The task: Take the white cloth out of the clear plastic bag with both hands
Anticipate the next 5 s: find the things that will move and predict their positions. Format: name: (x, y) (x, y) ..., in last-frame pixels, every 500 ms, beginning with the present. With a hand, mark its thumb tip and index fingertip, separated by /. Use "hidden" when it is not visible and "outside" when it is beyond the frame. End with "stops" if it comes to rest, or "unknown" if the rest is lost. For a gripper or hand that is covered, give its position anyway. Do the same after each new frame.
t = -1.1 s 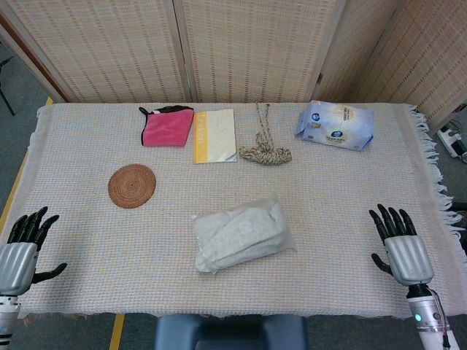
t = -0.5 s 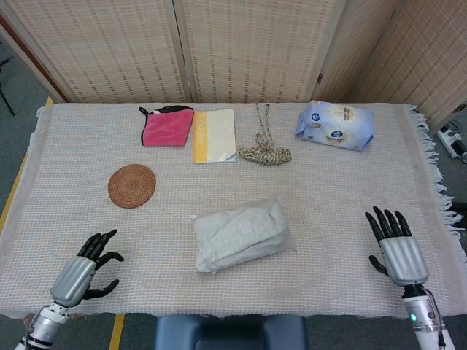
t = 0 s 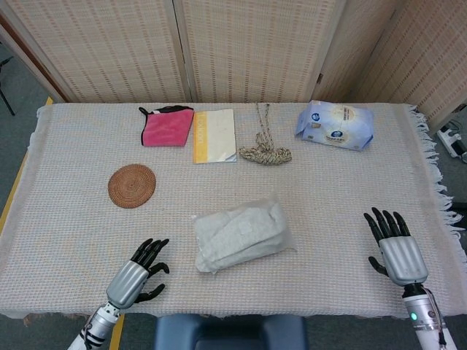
left robot hand: (164, 284)/(169, 273) (188, 279)/(193, 269) (200, 275)/(204, 264) (202, 273)/(204, 266) (204, 272)/(204, 269) (204, 272)/(203, 270) (200, 273)/(199, 271) (202, 273)/(201, 272) (202, 271)/(201, 269) (202, 269)/(200, 268) (200, 267)/(199, 265)
right robot hand: (369, 257)/(364, 213) (369, 257)/(363, 214) (369, 257)/(363, 214) (370, 257)/(365, 214) (371, 257)/(366, 213) (369, 257)/(364, 213) (360, 257)/(354, 218) (330, 256)/(324, 237) (305, 258)/(302, 244) (294, 254)/(292, 243) (288, 250)/(287, 243)

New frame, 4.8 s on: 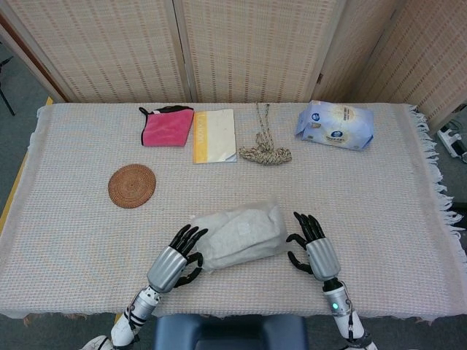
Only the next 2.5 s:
white cloth: (239, 237) (238, 236) (237, 236) (232, 236) (198, 241) (188, 244)
clear plastic bag: (241, 236) (239, 235) (239, 234) (256, 229) (285, 222) (301, 225)
left robot hand: (201, 268)/(199, 266) (199, 265)/(198, 264) (197, 263)/(196, 262) (178, 252)/(177, 251) (142, 236)/(142, 226) (135, 242)/(136, 201)
right robot hand: (289, 252)/(287, 241) (287, 247)/(287, 244) (287, 246)/(287, 244) (308, 233)/(309, 231) (340, 219)/(341, 212) (357, 219)/(355, 196)

